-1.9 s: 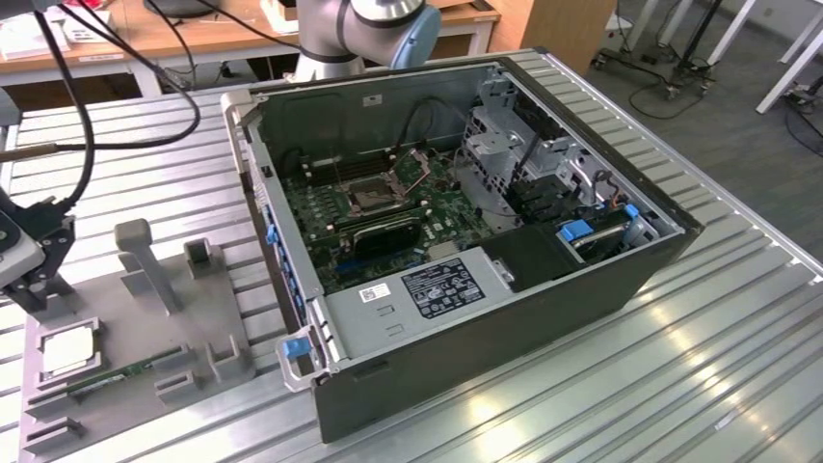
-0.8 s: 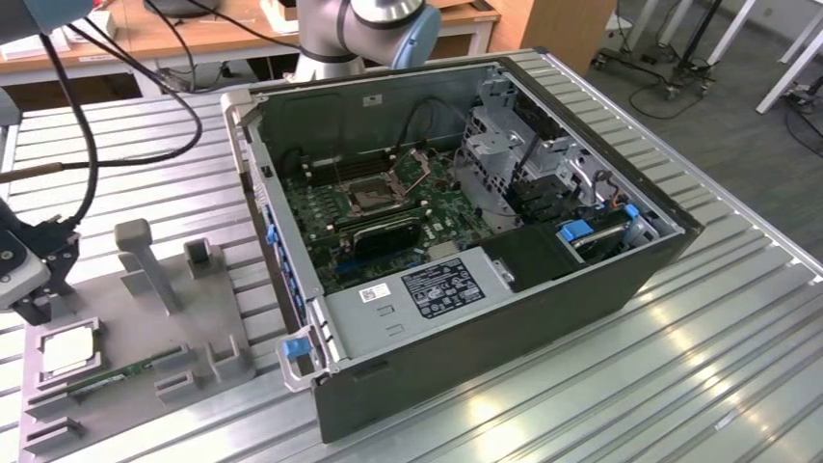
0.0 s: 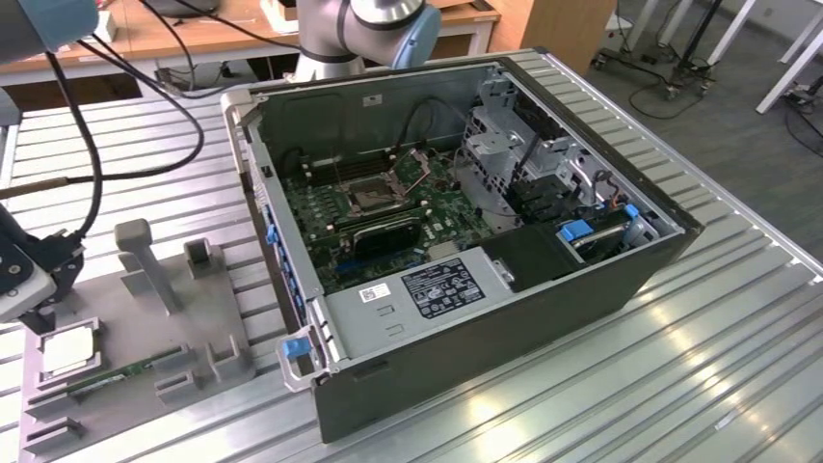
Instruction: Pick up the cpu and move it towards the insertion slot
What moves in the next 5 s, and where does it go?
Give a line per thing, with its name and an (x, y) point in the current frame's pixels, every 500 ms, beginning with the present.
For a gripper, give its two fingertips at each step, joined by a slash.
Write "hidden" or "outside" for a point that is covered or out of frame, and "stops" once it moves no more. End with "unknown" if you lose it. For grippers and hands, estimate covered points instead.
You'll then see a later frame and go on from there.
gripper: (121, 378)/(120, 378) (122, 381)/(121, 381) (122, 382)/(121, 382) (122, 383)/(121, 383) (121, 383)/(120, 383) (121, 383)/(120, 383) (121, 383)/(120, 383) (128, 381)/(113, 386) (139, 376)/(100, 390) (145, 374)/(92, 392) (145, 374)/(92, 392)

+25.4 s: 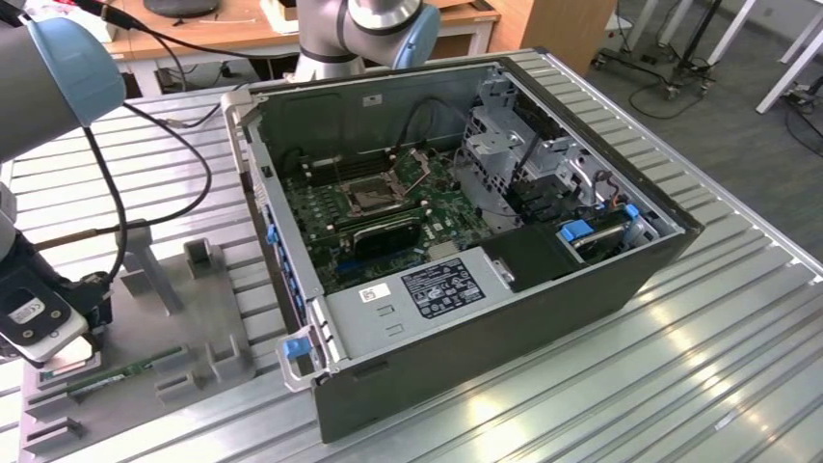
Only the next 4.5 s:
silver square CPU: (67, 350) (64, 347) (62, 345) (60, 343) (54, 337) (47, 331) (40, 324) (33, 318) (25, 311) (18, 305)
gripper: (155, 390)/(112, 406) (155, 390)/(112, 406) (154, 390)/(111, 406) (152, 386)/(108, 402) (148, 382)/(103, 398) (144, 376)/(98, 393) (140, 370)/(92, 387) (135, 364)/(86, 381) (131, 358)/(80, 375) (129, 356)/(78, 373)

